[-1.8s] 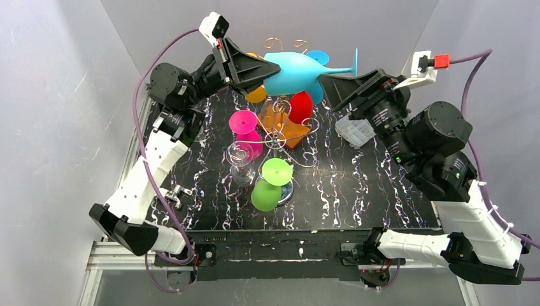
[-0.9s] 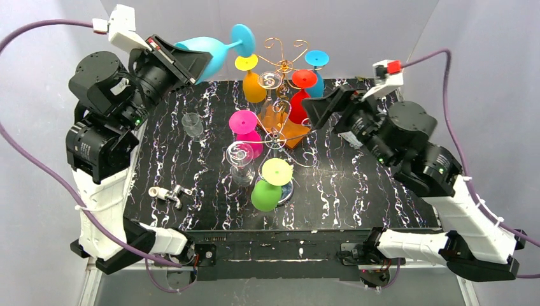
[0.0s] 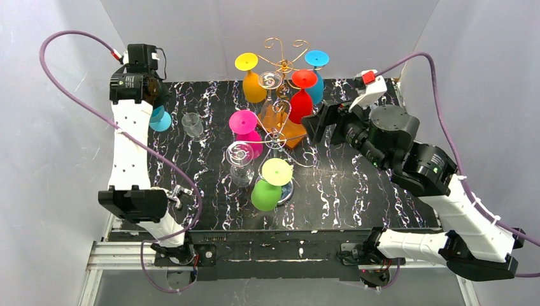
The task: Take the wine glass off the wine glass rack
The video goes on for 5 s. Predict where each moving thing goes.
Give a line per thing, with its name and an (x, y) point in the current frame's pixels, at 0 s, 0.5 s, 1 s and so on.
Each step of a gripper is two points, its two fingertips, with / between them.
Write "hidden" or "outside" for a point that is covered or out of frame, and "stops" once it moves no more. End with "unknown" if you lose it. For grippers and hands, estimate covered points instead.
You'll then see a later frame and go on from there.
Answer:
light blue wine glass: (156, 113) (164, 126) (166, 131) stops
robot's left gripper: (159, 103)/(160, 102) (169, 116)/(170, 116) (172, 124)/(173, 124) (172, 126)/(175, 124) (166, 126)/(176, 120) (159, 118)/(176, 108) (157, 112)/(180, 98) (172, 112)/(197, 100) (173, 119)/(199, 107) stops
robot's right gripper: (303, 118)/(331, 112) (310, 118)/(339, 112) (307, 118)/(336, 112) (303, 119)/(332, 113) (299, 121)/(327, 114) (291, 122)/(319, 112) (280, 144)/(302, 126) (276, 162)/(292, 141) (269, 173)/(284, 151) (267, 182)/(281, 157) (267, 181)/(283, 156)

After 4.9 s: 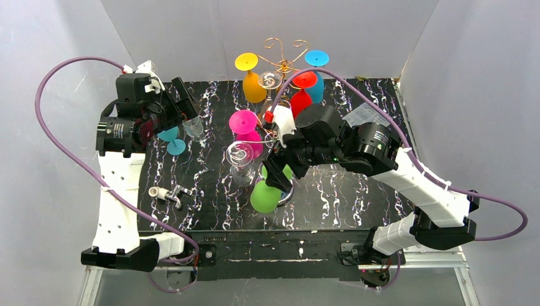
green wine glass: (271, 187) (271, 187) (270, 186) (268, 183) (268, 182) (266, 183) (263, 184) (262, 181) (267, 176) (270, 177) (274, 179)
robot's left gripper: (174, 120)/(199, 108) (174, 120)/(200, 108) (175, 121)/(200, 109) (175, 121)/(201, 109) (175, 120)/(200, 109) (175, 120)/(201, 109) (175, 120)/(201, 109) (175, 120)/(201, 108) (175, 119)/(201, 108) (180, 119)/(205, 108) (185, 120)/(209, 109)
robot's right gripper: (266, 182)/(281, 157) (267, 182)/(282, 157) (267, 181)/(282, 157) (267, 180)/(280, 159) (267, 176)/(281, 155) (264, 181)/(276, 160) (261, 182)/(274, 160) (260, 174)/(275, 153) (264, 170)/(280, 150) (267, 171)/(283, 152) (271, 173)/(287, 153)

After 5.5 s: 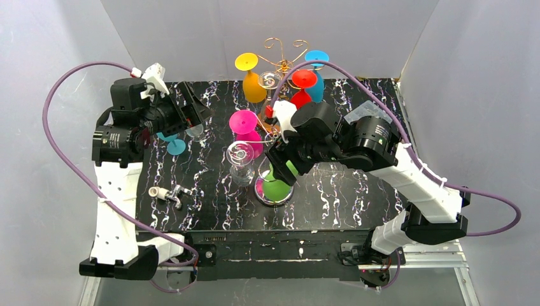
green wine glass: (279, 180) (279, 186) (275, 198) (246, 197) (225, 163) (227, 131) (254, 113) (267, 110) (273, 108) (273, 101) (273, 95)
robot's left gripper: (189, 122)/(212, 112) (196, 141)/(217, 132) (199, 160)/(217, 152) (197, 156)/(214, 149) (187, 139)/(205, 129) (187, 121)/(207, 108) (203, 103)/(214, 88) (228, 102)/(229, 87) (251, 107)/(248, 97) (262, 114)/(259, 111) (259, 114)/(259, 113)
robot's right gripper: (275, 174)/(291, 154) (277, 180)/(293, 160) (276, 190)/(289, 170) (254, 180)/(268, 163) (241, 143)/(259, 132) (249, 118)/(269, 111) (270, 107)/(289, 102) (292, 108)/(309, 105) (304, 107)/(320, 104) (316, 114)/(328, 108) (315, 119)/(328, 112)

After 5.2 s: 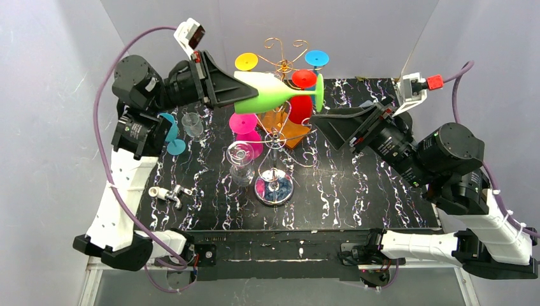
green wine glass: (273, 92) (216, 70) (195, 103) (190, 138) (197, 142) (200, 144) stops
robot's left gripper: (258, 90)/(258, 90) (214, 63)/(215, 63) (190, 107)/(192, 107) (201, 135)/(202, 134) (208, 139)/(209, 139) (209, 141)/(210, 141) (204, 140)/(212, 138) (202, 133)/(216, 130) (186, 121)/(214, 114) (157, 114)/(187, 100) (148, 115)/(178, 100)
robot's right gripper: (311, 115)/(329, 109) (305, 119)/(327, 112) (281, 130)/(307, 120) (274, 109)/(305, 99) (298, 89)/(328, 85) (294, 94)/(323, 89) (291, 96)/(319, 91) (284, 102)/(311, 95) (260, 112)/(287, 100) (238, 125)/(264, 109) (233, 127)/(257, 109)

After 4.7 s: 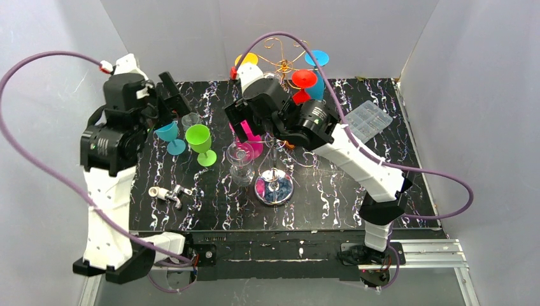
robot's right gripper: (238, 126)/(263, 109) (232, 127)/(257, 109) (229, 127)/(253, 109) (229, 127)/(253, 108) (228, 128)/(252, 109) (230, 128)/(252, 111) (231, 126)/(251, 111) (230, 125)/(251, 110) (231, 122)/(252, 107) (228, 118)/(250, 103) (232, 110)/(255, 95)

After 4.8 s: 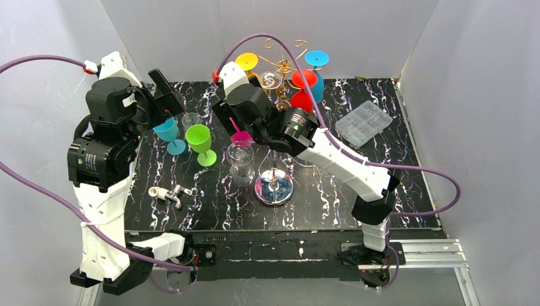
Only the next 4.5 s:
pink wine glass: (243, 128) (246, 124) (249, 128) (251, 134) (240, 137) (233, 122) (237, 98) (247, 84) (254, 77) (261, 69)
robot's left gripper: (148, 109)/(179, 94) (149, 109)/(180, 94) (151, 108)/(182, 94) (152, 108)/(183, 94) (155, 114)/(185, 100) (162, 115)/(192, 103) (179, 107)/(205, 95) (208, 80)/(218, 67) (223, 72)/(224, 60) (240, 72)/(241, 64)
robot's right gripper: (228, 115)/(250, 100) (233, 109)/(256, 95) (237, 110)/(261, 96) (238, 120)/(260, 104) (227, 121)/(249, 106) (222, 106)/(245, 93) (249, 68)/(270, 65) (279, 46)/(292, 51) (286, 38)/(292, 47) (286, 39)/(291, 47)

